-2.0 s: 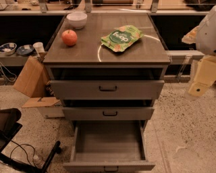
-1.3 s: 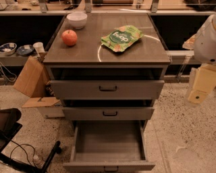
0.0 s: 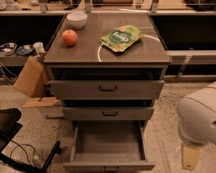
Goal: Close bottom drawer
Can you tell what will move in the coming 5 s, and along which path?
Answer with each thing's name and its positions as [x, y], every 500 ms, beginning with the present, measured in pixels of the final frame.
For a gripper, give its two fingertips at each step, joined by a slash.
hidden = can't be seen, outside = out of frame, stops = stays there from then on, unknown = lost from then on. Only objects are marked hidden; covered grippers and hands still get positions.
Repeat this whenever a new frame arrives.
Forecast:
robot gripper with yellow fingers: [187, 169]/[184, 119] [182, 169]/[180, 124] [170, 172]/[168, 141] [155, 172]/[154, 149] [146, 172]/[145, 151] [142, 172]/[141, 151] [141, 172]/[141, 152] [142, 172]/[142, 161] [141, 172]/[142, 162] [139, 172]/[140, 161] [138, 172]/[139, 159]

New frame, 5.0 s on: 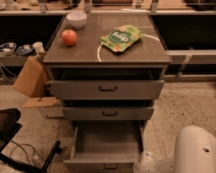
gray drawer with black handle: [109, 144] [109, 142] [109, 140] [109, 135] [109, 135] [109, 132] [109, 129] [109, 126] [109, 122] stops
robot gripper with yellow fingers: [138, 172]/[139, 159] [136, 172]/[137, 157] [136, 172]/[138, 154] [135, 166]/[137, 149] [135, 164]/[136, 148] [134, 160]/[136, 144] [134, 155]/[136, 140] [134, 146]/[136, 133] [135, 139]/[137, 128] stops

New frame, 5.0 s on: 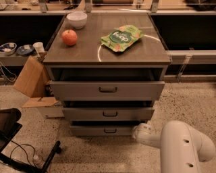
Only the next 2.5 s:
robot gripper with yellow fingers: [135, 139]/[137, 127] [134, 142]/[136, 127] [135, 143]/[135, 126] [140, 140]/[141, 126] [152, 138]/[153, 125] [168, 146]/[169, 130]

